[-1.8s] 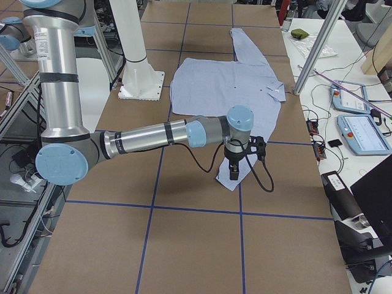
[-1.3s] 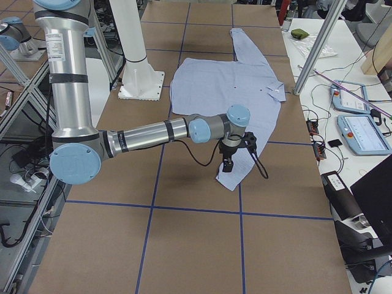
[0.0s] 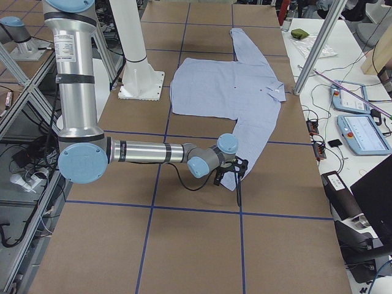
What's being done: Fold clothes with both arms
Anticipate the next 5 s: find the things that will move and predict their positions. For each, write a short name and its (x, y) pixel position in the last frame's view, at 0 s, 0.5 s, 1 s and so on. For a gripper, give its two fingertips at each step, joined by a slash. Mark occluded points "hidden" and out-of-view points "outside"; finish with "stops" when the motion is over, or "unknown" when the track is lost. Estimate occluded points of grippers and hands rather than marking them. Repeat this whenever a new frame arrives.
light blue shirt: (232, 97) (232, 96) (232, 96) (232, 95) (232, 93) (230, 88) (229, 86) stops
robot's left gripper: outside outside outside outside outside outside outside outside outside outside outside/(226, 3)
robot's right gripper: (223, 169)/(218, 183) (221, 172)/(216, 183) (219, 176)/(219, 176) (229, 153)/(229, 153) (242, 116)/(242, 116) (247, 87)/(247, 87) (247, 69)/(247, 69) (242, 61)/(242, 61) (240, 59)/(240, 59) (241, 54)/(238, 61) (243, 47)/(237, 59)

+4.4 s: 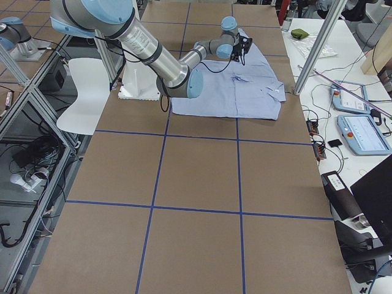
robot's left gripper: outside outside/(224, 2) (232, 7)/(232, 11) (235, 18)/(235, 22) (235, 23)/(236, 27) (233, 27)/(233, 30) (232, 29)/(232, 31) (234, 30)/(234, 30) (242, 33)/(242, 33) (240, 56)/(240, 56) (239, 73)/(239, 73)
robot's right gripper: (241, 56)/(239, 61) (242, 46)/(236, 58) (246, 62)/(239, 75) (246, 73)/(238, 85) (247, 71)/(239, 85) (246, 71)/(239, 85) (245, 73)/(238, 86) (245, 75)/(237, 88) (246, 82)/(239, 95) (246, 99)/(240, 113) (245, 105)/(239, 119)

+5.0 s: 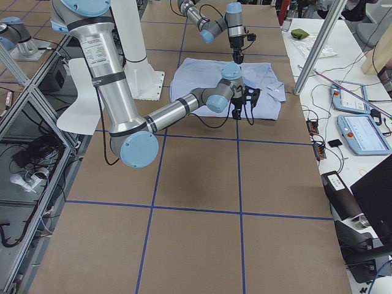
robot's left gripper: (239, 72)/(239, 72) (238, 80)/(238, 80) (234, 76)/(238, 77) (222, 61)/(225, 61) (216, 52)/(219, 53) (213, 49)/(216, 49) (213, 48)/(216, 49) (213, 48)/(216, 49) (213, 48)/(216, 49) (213, 48)/(216, 49) (209, 42)/(211, 43)
robot's right gripper: (245, 105)/(239, 119) (245, 105)/(240, 119) (242, 103)/(237, 117) (219, 94)/(212, 108) (191, 95)/(183, 107) (180, 100)/(172, 110) (179, 103)/(171, 112) (178, 106)/(172, 113) (177, 108)/(173, 113) (175, 111)/(175, 111) (175, 107)/(175, 107)

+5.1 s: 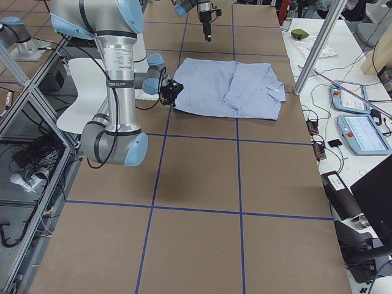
robot's left gripper: (208, 41)/(210, 42) (203, 46)/(205, 49) (198, 52)/(200, 55) (193, 54)/(195, 57) (191, 56)/(192, 59) (189, 57)/(190, 60) (188, 58)/(189, 61) (188, 59)/(189, 61) (187, 59)/(187, 60) (186, 59)/(186, 59) (184, 55)/(184, 55)

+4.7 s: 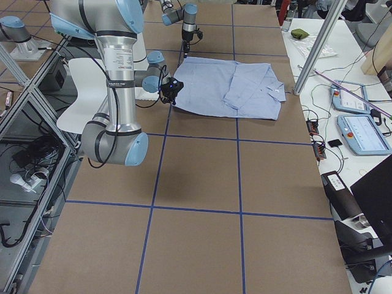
light blue shirt: (226, 89) (227, 89) (228, 89) (231, 89) (238, 90) (241, 90) (244, 90) (247, 90) stops
robot's left gripper: (185, 58)/(185, 58) (182, 54)/(182, 54) (182, 52)/(182, 52) (195, 47)/(195, 48) (215, 48)/(215, 48) (230, 49)/(230, 49) (244, 44)/(244, 44) (255, 52)/(255, 52) (259, 57)/(259, 57) (258, 60)/(258, 60) (258, 60)/(259, 61)
robot's right gripper: (175, 104)/(175, 104) (173, 106)/(173, 106) (174, 103)/(174, 103) (189, 97)/(189, 97) (207, 97)/(207, 97) (227, 94)/(227, 94) (244, 93)/(244, 93) (255, 104)/(255, 104) (262, 111)/(262, 111) stops

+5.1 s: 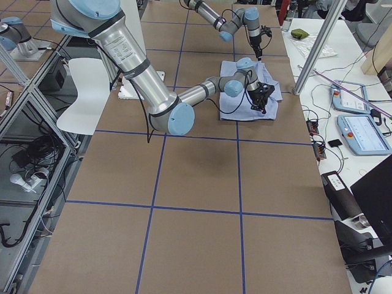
light blue shirt: (249, 91) (249, 92) (249, 92) (249, 92) (249, 92) (249, 92) (249, 92) (248, 92) (230, 98) (212, 102) (201, 104)
robot's left gripper: (258, 59)/(259, 61) (259, 51)/(260, 53) (254, 47)/(256, 49) (254, 46)/(255, 48) (254, 46)/(255, 48) (254, 46)/(255, 48) (254, 46)/(255, 48) (254, 45)/(255, 47) (249, 42)/(250, 44) (241, 43)/(243, 45) (231, 50)/(233, 52)
robot's right gripper: (265, 114)/(264, 114) (272, 109)/(271, 110) (272, 100)/(265, 107) (242, 104)/(234, 111) (229, 111)/(221, 117) (227, 115)/(219, 120) (223, 118)/(221, 119) (221, 116)/(221, 116) (193, 109)/(193, 109) (160, 99)/(160, 99) (149, 95)/(148, 96)

